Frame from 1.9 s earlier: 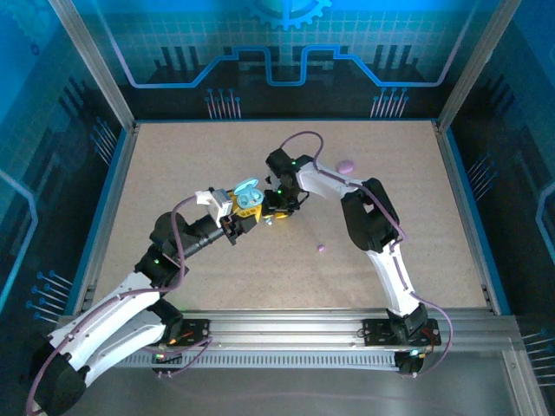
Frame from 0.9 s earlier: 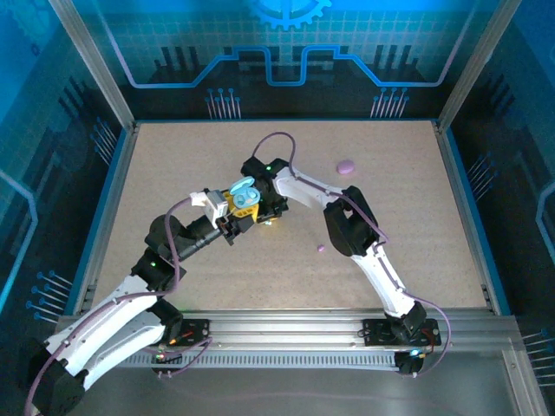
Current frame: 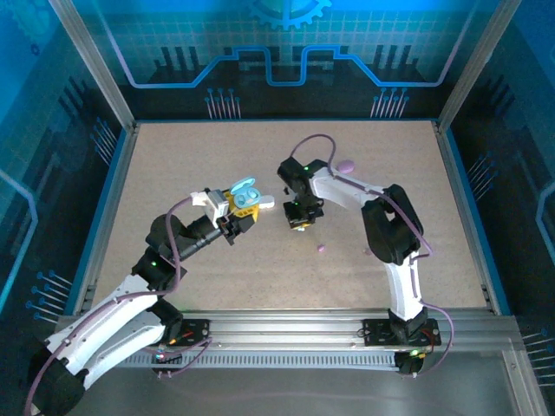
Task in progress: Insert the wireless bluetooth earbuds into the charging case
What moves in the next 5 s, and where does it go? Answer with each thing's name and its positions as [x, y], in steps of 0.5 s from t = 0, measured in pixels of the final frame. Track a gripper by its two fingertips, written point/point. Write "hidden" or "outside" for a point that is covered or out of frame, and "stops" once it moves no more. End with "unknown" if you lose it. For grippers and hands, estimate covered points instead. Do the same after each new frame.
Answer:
light blue charging case: [245, 193] [248, 193] [248, 193] [248, 193] [248, 193] [251, 193] [265, 192] [276, 191] [284, 190] stops
light blue earbud: [301, 229] [308, 234] [309, 236] [309, 236] [309, 236] [310, 223] [305, 194] [298, 189] [291, 191] hidden hidden
robot's left gripper: [249, 193]/[257, 204] [251, 194]/[259, 204] [251, 193]/[259, 204] [251, 193]/[259, 204] [251, 193]/[259, 204] [253, 193]/[261, 203] [267, 193]/[275, 202] [284, 189]/[292, 198] [291, 188]/[298, 198] stops
robot's right gripper: [296, 227]/[301, 226] [303, 232]/[308, 231] [303, 234]/[309, 233] [303, 234]/[310, 233] [304, 234]/[309, 233] [305, 225]/[310, 224] [302, 184]/[306, 185] [291, 181]/[292, 183] [288, 185]/[290, 186] [284, 185]/[287, 186] [282, 187]/[286, 188]

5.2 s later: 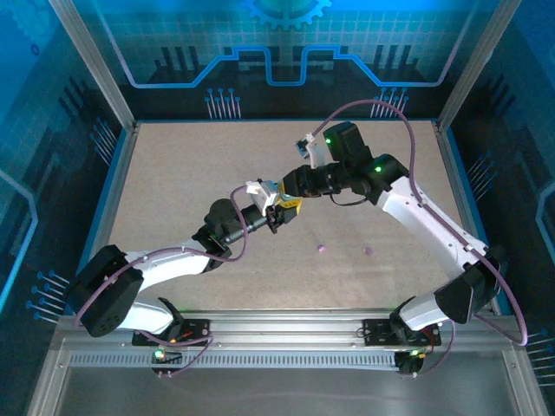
light blue charging case: [288, 191] [288, 191] [288, 190] [289, 194] [290, 198] [291, 201] [291, 202] [289, 201] [290, 198] [295, 193] [285, 213]
robot's left gripper: [293, 188]/[300, 198] [293, 189]/[300, 198] [293, 188]/[300, 198] [292, 193]/[299, 203] [293, 199]/[299, 210] [293, 199]/[299, 211] [294, 199]/[299, 210] [293, 196]/[300, 208] [291, 195]/[300, 210] [273, 198]/[288, 217] [240, 188]/[268, 209]
robot's right gripper: [282, 189]/[287, 189] [282, 189]/[288, 188] [283, 186]/[291, 186] [303, 170]/[316, 169] [290, 173]/[304, 175] [288, 188]/[300, 189] [291, 197]/[299, 200] [292, 197]/[295, 200] [292, 196]/[294, 198] [299, 187]/[302, 190] [289, 212]/[293, 216]

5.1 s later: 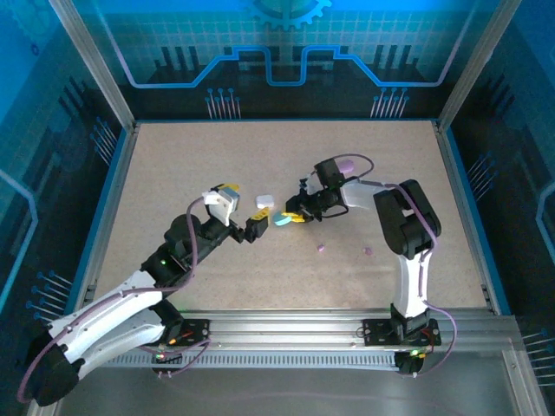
pink charging case: [345, 166] [345, 166] [345, 166] [345, 166] [345, 167] [344, 171] [342, 179] [341, 180] hidden hidden [289, 189]
robot's left gripper: [238, 188]/[266, 207] [242, 185]/[269, 201] [241, 186]/[266, 200] [252, 191]/[275, 200] [272, 196]/[295, 205] [272, 196]/[295, 205] [272, 195]/[295, 204] [272, 194]/[295, 204] [264, 190]/[288, 198] [243, 183]/[264, 182] [269, 183]/[282, 185]
robot's right gripper: [284, 214]/[288, 217] [276, 213]/[282, 216] [288, 205]/[300, 209] [338, 151]/[351, 155] [333, 154]/[345, 157] [334, 164]/[345, 166] [334, 173]/[347, 174] [332, 183]/[346, 180] [333, 183]/[343, 181] [293, 166]/[302, 159] [289, 196]/[295, 184]

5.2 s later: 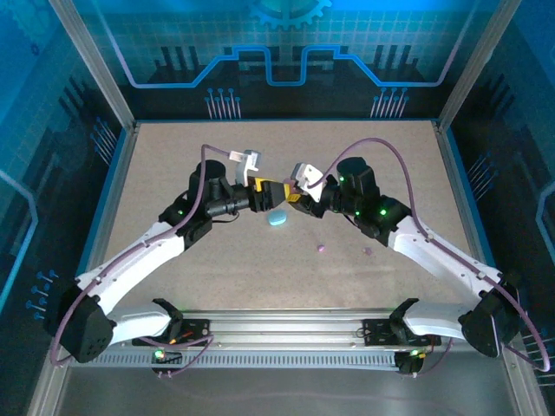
pink charging case: [289, 189] [287, 192] [291, 193] [291, 192] [291, 192] [287, 198] [283, 204] stops
robot's left gripper: [278, 184]/[289, 187] [285, 187]/[291, 189] [284, 188]/[287, 188] [285, 188]/[288, 186] [284, 187]/[287, 186] [277, 190]/[286, 202] [279, 198]/[284, 213] [280, 201]/[285, 216] [281, 202]/[285, 218] stops
robot's right gripper: [288, 195]/[294, 182] [286, 200]/[291, 187] [296, 206]/[303, 187] [293, 203]/[300, 185] [292, 200]/[297, 187] [290, 206]/[290, 195] [288, 214]/[287, 204] stops

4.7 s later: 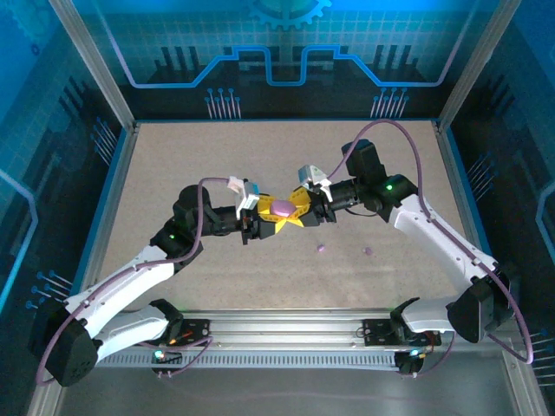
robot's right gripper: [289, 217]/[288, 207] [292, 217]/[290, 204] [294, 207]/[294, 194] [291, 200]/[291, 190] [288, 199]/[289, 195] [287, 201]/[287, 198] [288, 202]/[288, 200] [288, 204]/[289, 199] [293, 196]/[297, 185] [292, 199]/[295, 186] [290, 205]/[292, 189]

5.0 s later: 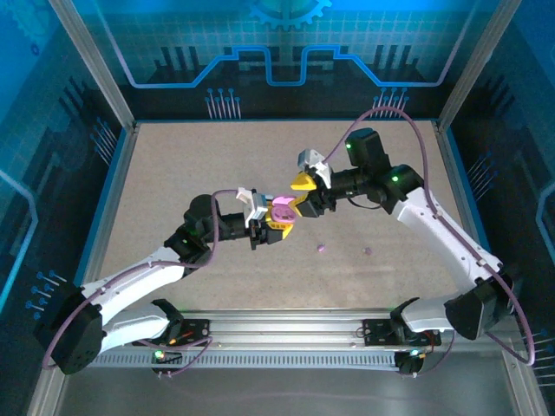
robot's left gripper: [289, 212]/[292, 224] [288, 209]/[293, 227] [286, 211]/[291, 228] [286, 212]/[290, 227] [286, 209]/[291, 226] [287, 209]/[292, 225] [287, 207]/[292, 224] [288, 210]/[291, 222] [287, 209]/[291, 220] [280, 208]/[285, 218] [279, 207]/[284, 217]
robot's right gripper: [290, 205]/[293, 188] [289, 202]/[289, 200] [289, 205]/[289, 202] [290, 203]/[290, 201] [290, 201]/[291, 198] [290, 201]/[291, 197] [290, 201]/[291, 197] [290, 201]/[291, 196] [295, 193]/[304, 176] [356, 208]/[368, 212] [367, 250]/[378, 256]

